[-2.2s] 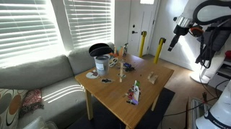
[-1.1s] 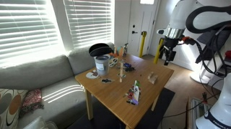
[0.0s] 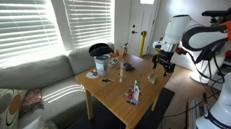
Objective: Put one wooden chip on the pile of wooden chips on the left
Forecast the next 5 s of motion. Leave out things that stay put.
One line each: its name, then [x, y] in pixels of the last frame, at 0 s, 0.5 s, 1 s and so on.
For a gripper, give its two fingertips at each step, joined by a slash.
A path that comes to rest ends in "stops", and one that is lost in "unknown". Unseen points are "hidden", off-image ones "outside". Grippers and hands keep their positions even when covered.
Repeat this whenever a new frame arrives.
light wooden block: [154, 79] [154, 79] [150, 76] [148, 73] [148, 72] [148, 72] [148, 72] [149, 72] [150, 72] stops
light wooden block: [151, 75] [150, 76] [147, 74] [144, 71] [141, 71] stops
light wooden block: [152, 78] [152, 78] [148, 75] [146, 72] stops
gripper: [155, 68]/[164, 75] [149, 72]/[158, 79] [146, 72]/[153, 79] [145, 65]/[151, 71] [149, 67]/[159, 73] [153, 65]/[163, 69] [148, 67]/[158, 72] [147, 71]/[154, 74] [148, 72]/[150, 73] [149, 68]/[156, 72] [152, 64]/[163, 69]

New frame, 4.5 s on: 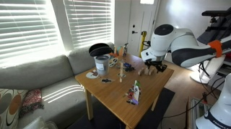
light wooden block: [151, 71] [151, 71] hidden hidden hidden hidden hidden hidden hidden [156, 53] [162, 43]
gripper: [149, 68]/[157, 72] [152, 64]/[164, 69] [152, 65]/[163, 71] [150, 68]/[158, 73] [148, 70]/[155, 73] [151, 69]/[154, 71] [150, 70]/[156, 74] [150, 72]/[155, 74] [151, 71]/[153, 72] [152, 58]/[154, 59] [163, 39]/[165, 41]

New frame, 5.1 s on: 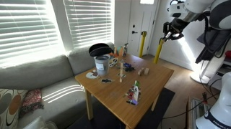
light wooden block: [162, 42] [150, 49] [131, 48] [132, 50] [135, 52] [138, 53] [137, 55] [135, 54] [136, 56] [132, 55] [129, 54]
gripper: [164, 39]/[165, 40] [151, 44]/[153, 46] [132, 43]/[133, 45] [132, 43]/[133, 45] [136, 46]/[139, 47] [136, 48]/[138, 48] [137, 51]/[140, 52] [134, 50]/[137, 50] [136, 51]/[139, 51] [131, 50]/[134, 51] [129, 50]/[132, 50]

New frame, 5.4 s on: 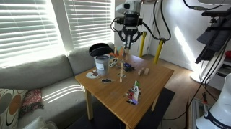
light wooden block: [127, 54] [124, 54] [123, 54] [123, 54] [123, 55] [123, 55] stops

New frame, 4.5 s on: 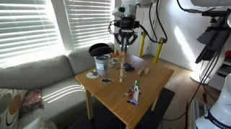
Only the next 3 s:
gripper: [123, 52]/[126, 52] [123, 52]/[126, 52] [123, 52]/[126, 52] [123, 52]/[125, 52] [121, 52]/[127, 52] [118, 50]/[131, 51] [117, 47]/[132, 49]

